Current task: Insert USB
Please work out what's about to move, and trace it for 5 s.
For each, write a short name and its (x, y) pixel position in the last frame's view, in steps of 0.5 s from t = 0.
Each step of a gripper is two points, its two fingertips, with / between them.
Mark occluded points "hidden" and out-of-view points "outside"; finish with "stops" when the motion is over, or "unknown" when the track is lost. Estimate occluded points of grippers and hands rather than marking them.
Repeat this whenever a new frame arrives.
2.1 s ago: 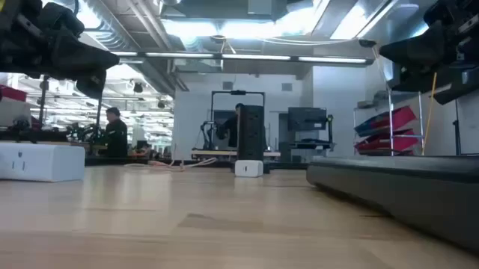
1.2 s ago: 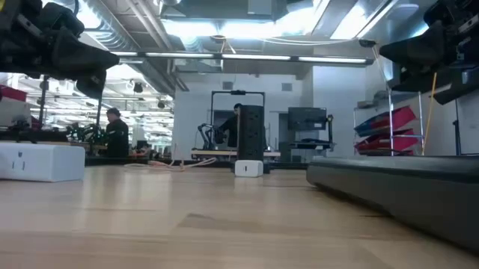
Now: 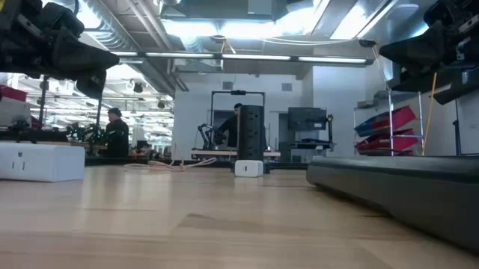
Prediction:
robot's left gripper: (116, 63)/(116, 63) (116, 63)/(116, 63) (116, 63)/(116, 63) (116, 63)/(116, 63) (116, 63)/(116, 63) (121, 60)/(121, 60) (135, 71)/(133, 66) (163, 76)/(164, 63) (164, 113)/(172, 111) (158, 135)/(165, 136) (140, 154)/(138, 158)

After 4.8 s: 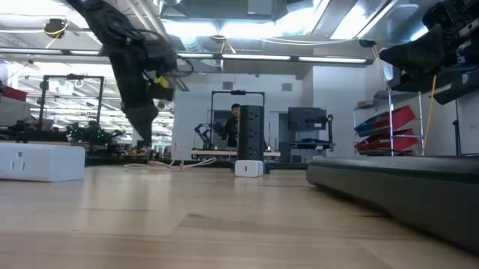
pale pink USB cable: (169, 164) (169, 164) (169, 164) (169, 164) (169, 164) (169, 164) (169, 164) (169, 163) (174, 153) (191, 133) (198, 128)
robot's left gripper: (146, 141)/(148, 145) (143, 161)/(140, 166) (153, 152)/(149, 158) (156, 158)/(152, 163) (156, 160)/(152, 164) (156, 166)/(152, 170) (153, 168)/(152, 169) (150, 166)/(150, 166) (164, 114)/(164, 114) (196, 62)/(196, 62) (217, 36)/(217, 36)

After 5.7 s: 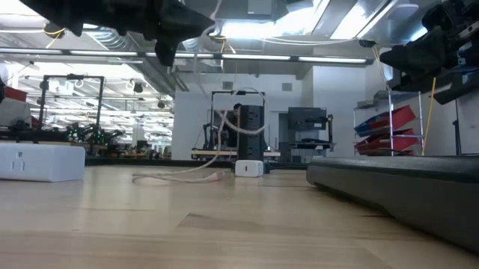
robot's left gripper: (212, 26)/(212, 26) (210, 22)/(210, 21) (210, 22)/(210, 22) (210, 30)/(210, 30) (210, 36)/(211, 36) (212, 39)/(212, 38) (210, 26)/(210, 25) stops
robot's right gripper: (380, 61)/(380, 61) (380, 56)/(380, 56) (384, 46)/(384, 46) (385, 2)/(385, 2) (336, 42)/(336, 42) (245, 15)/(245, 15) (210, 7)/(210, 9) (209, 1)/(209, 5) (211, 22)/(211, 24) (217, 16)/(217, 19) (215, 16)/(216, 20)

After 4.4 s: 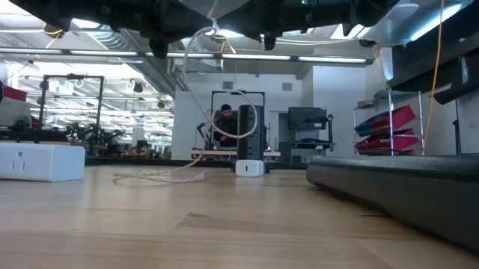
robot's left gripper: (210, 26)/(210, 25) (210, 25)/(210, 24) (210, 26)/(210, 25) (210, 26)/(210, 25) (210, 26)/(210, 25) (210, 27)/(210, 26) (210, 27)/(210, 26) (209, 32)/(210, 29) (209, 33)/(210, 27) (203, 30)/(203, 23) (200, 30)/(201, 24)
robot's right gripper: (217, 22)/(218, 24) (215, 17)/(216, 21) (215, 10)/(215, 14) (212, 13)/(213, 17) (208, 15)/(209, 19) (205, 17)/(206, 20) (206, 18)/(206, 18) (206, 16)/(206, 17) (206, 21)/(206, 21) (204, 19)/(204, 19) (203, 16)/(203, 16)

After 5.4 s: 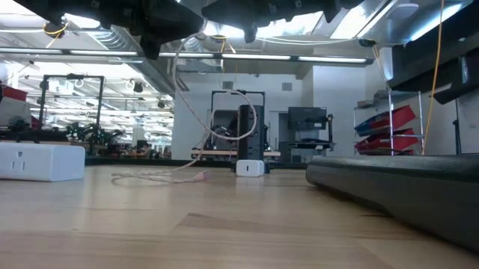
robot's left gripper: (201, 29)/(201, 23) (201, 28)/(201, 21) (202, 26)/(202, 19) (202, 24)/(202, 21) (202, 23)/(202, 22) (202, 24)/(202, 21) (202, 26)/(202, 20) (202, 23)/(202, 18) (209, 34)/(209, 29) stops
robot's right gripper: (202, 12)/(202, 12) (202, 10)/(202, 10) (201, 8)/(201, 8) (201, 9)/(201, 9) (201, 9)/(201, 9) (201, 9)/(201, 9) (201, 11)/(201, 11) (202, 14)/(202, 14) (203, 17)/(203, 17) (205, 26)/(205, 26) (207, 30)/(207, 30)

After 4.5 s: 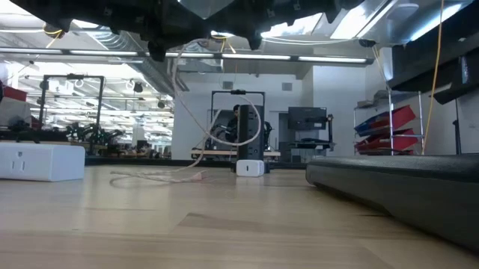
pale pink USB cable: (195, 123) (196, 124) (197, 125) (198, 125) (197, 124) (196, 124) (196, 123) (196, 123) (193, 121) (185, 118) (181, 120)
robot's left gripper: (209, 33)/(210, 28) (209, 34)/(210, 30) (208, 37)/(209, 33) (209, 36)/(209, 35) (209, 35)/(209, 33) (209, 35)/(209, 31) (209, 35)/(209, 32) (209, 34)/(209, 33) (208, 24)/(208, 24) (195, 11)/(195, 11) (195, 28)/(195, 28)
robot's right gripper: (205, 26)/(205, 26) (207, 30)/(207, 30) (207, 31)/(207, 31) (207, 29)/(207, 29) (206, 28)/(206, 28) (205, 23)/(205, 23) (205, 25)/(205, 25) (205, 25)/(205, 25) (208, 18)/(209, 25) (239, 46)/(236, 52) (278, 144)/(269, 139)

